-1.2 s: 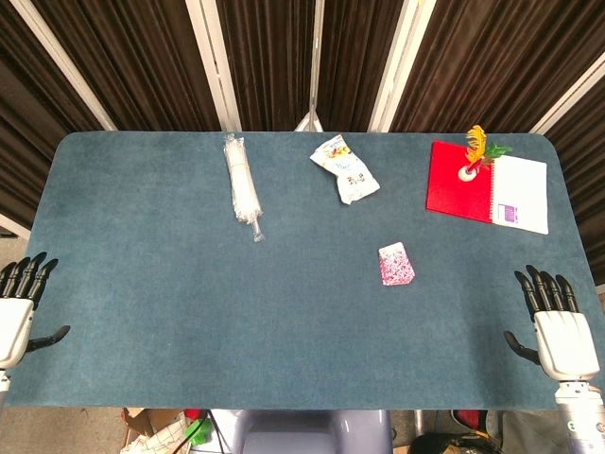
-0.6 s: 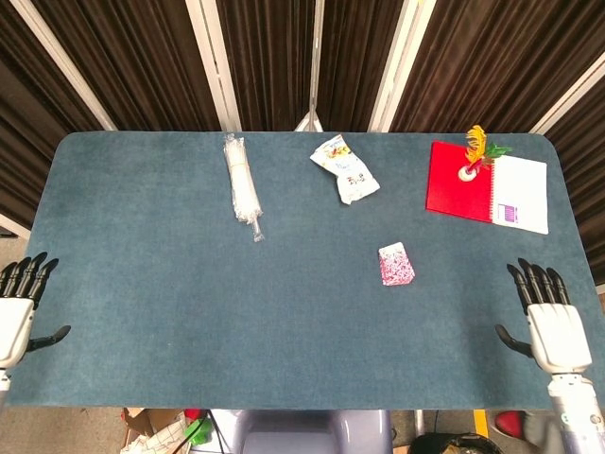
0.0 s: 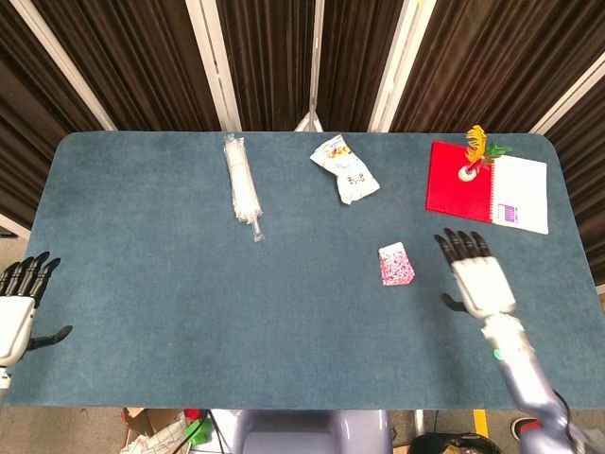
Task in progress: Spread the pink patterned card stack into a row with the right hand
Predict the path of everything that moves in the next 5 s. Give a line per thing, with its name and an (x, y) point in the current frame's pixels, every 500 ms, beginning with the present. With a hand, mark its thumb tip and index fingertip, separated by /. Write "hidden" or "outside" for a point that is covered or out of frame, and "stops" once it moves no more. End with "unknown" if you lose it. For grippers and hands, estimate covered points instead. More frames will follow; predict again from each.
pink patterned card stack: (396, 264) (396, 264) (396, 264) (395, 265) (393, 266) (397, 264) (420, 267) (437, 272) stops
right robot hand: (443, 296)/(436, 236) (405, 284)/(393, 229) (400, 285)/(389, 233) (398, 286)/(387, 239) (398, 286)/(389, 243) (402, 285)/(394, 242) (425, 287)/(419, 244) (441, 293)/(435, 246) (442, 294)/(438, 249) (441, 291)/(438, 253) (436, 292)/(432, 249)

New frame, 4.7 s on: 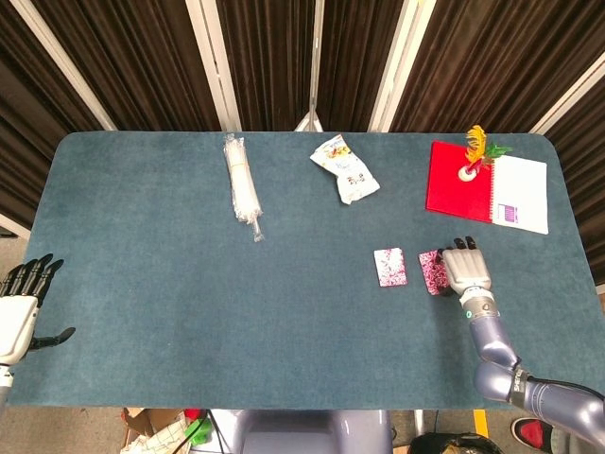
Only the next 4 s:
pink patterned card stack: (390, 268) (390, 268) (390, 268) (390, 268) (391, 268) (387, 268) (367, 272) (349, 279) (345, 281)
right robot hand: (440, 289)/(438, 255) (433, 294)/(427, 244) (403, 290)/(392, 238) (392, 288)/(382, 239) (391, 288)/(383, 245) (388, 288)/(379, 247) (371, 293)/(358, 250) (355, 302)/(339, 254) (380, 303)/(363, 249)

